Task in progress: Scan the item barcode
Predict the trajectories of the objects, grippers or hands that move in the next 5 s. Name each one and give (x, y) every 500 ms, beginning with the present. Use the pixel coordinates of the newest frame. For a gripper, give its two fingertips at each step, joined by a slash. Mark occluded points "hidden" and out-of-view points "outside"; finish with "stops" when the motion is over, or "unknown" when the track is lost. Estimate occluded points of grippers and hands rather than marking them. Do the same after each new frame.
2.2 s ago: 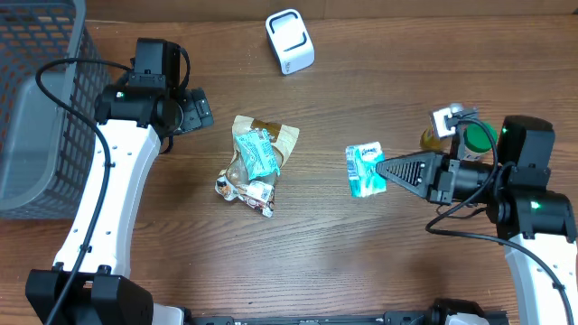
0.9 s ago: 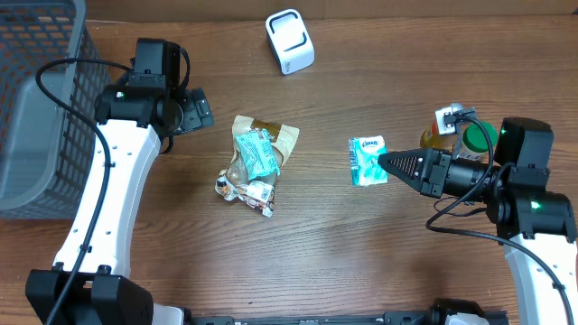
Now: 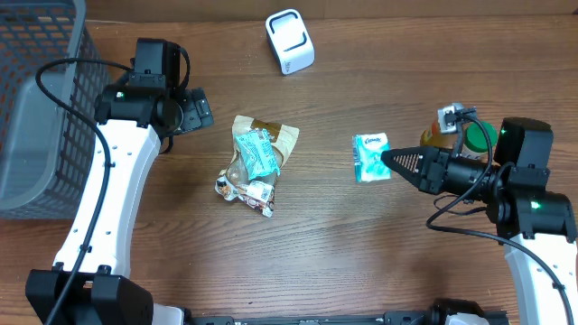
small teal Kleenex tissue pack: (371, 157) (367, 151) (351, 137) (335, 149) (326, 167) (324, 172) stops
robot's right gripper: (385, 156)/(385, 156) (377, 150)/(377, 150) (357, 121)/(357, 121) (341, 145)/(341, 145) (336, 170)/(336, 170) (322, 173)/(347, 181) (326, 171)/(343, 175) (325, 174)/(336, 177) (327, 172)/(327, 172) stops

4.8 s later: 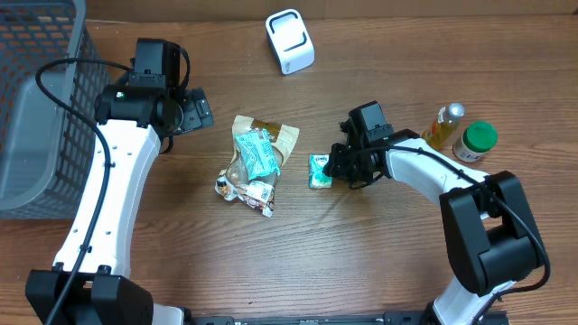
small teal Kleenex tissue pack: (321, 172) (321, 172) (320, 170) (318, 171) (314, 151) (306, 60) hidden hidden hidden hidden (378, 189)
robot's right gripper: (327, 172)/(327, 172) (327, 172)/(327, 172) (326, 171)/(328, 172) (320, 170)/(329, 172) (324, 163)/(324, 163) (315, 46)/(315, 46) (300, 21)/(300, 21) (297, 33)/(297, 33) (307, 29)/(307, 29) (354, 104)/(354, 104) (373, 181)/(373, 181)

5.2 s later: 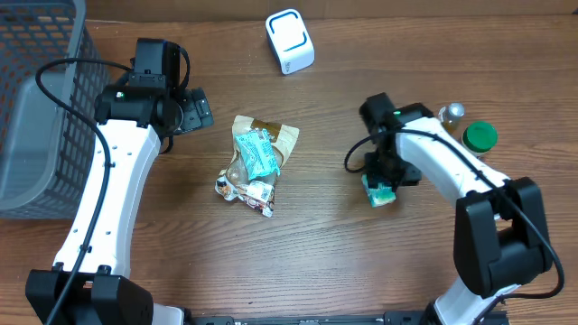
robot's right gripper: (377, 185)/(399, 184) (372, 168)/(417, 171) (342, 146)/(385, 152) (323, 144)/(361, 152) (290, 160)/(329, 160) (281, 165)/(319, 163) (281, 165)/(319, 163) (273, 176)/(310, 172) (273, 181)/(309, 177) (270, 174)/(307, 170) (271, 160)/(305, 159)

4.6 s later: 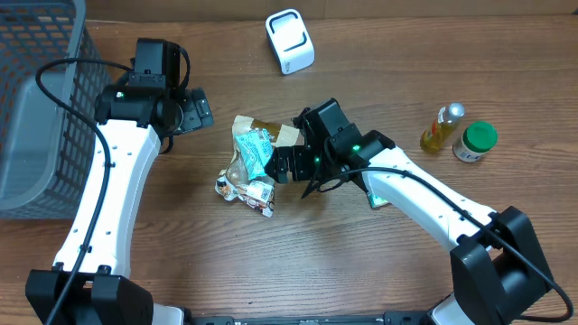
flat teal wipes packet: (256, 153) (256, 153) (256, 153) (256, 153) (256, 153) (256, 153) (262, 155) (284, 161) (313, 169) stops
robot's right gripper: (269, 171)/(305, 168) (271, 160)/(305, 159) (273, 162)/(307, 161) (273, 164)/(307, 164) (273, 156)/(296, 155) (262, 153)/(278, 152) (262, 163)/(262, 163) (304, 165)/(304, 165) (310, 168)/(342, 164) (299, 180)/(336, 179) (294, 192)/(328, 189)

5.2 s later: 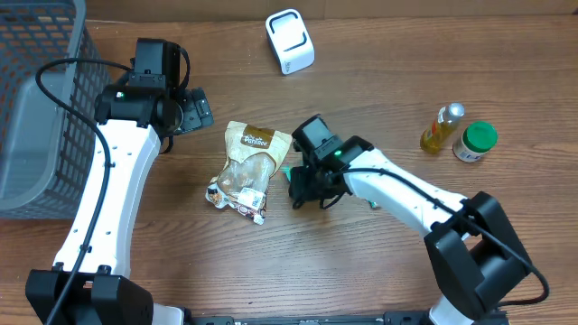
robot's right gripper: (293, 194)/(308, 192) (297, 203)/(300, 202) (297, 205)/(301, 204) (297, 203)/(300, 202) (302, 206)/(305, 206) (322, 205)/(322, 205) (318, 129)/(318, 129) (330, 161)/(334, 161) (326, 194)/(330, 195) (319, 168)/(329, 170) (329, 172)/(342, 174)

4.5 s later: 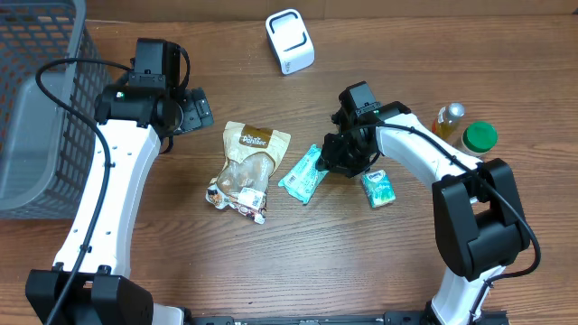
small teal Kleenex tissue pack: (378, 189) (378, 189) (378, 189) (371, 163) (361, 131) (356, 112) hidden (297, 19) hidden hidden hidden
robot's right gripper: (319, 168)/(329, 170) (329, 172)/(342, 174) (376, 177)/(392, 178) (377, 190)/(392, 190) (378, 183)/(378, 183) (348, 64)/(348, 64) (311, 12)/(311, 12) (298, 23)/(298, 23) (303, 35)/(303, 35) (306, 29)/(306, 29) (369, 111)/(369, 111)

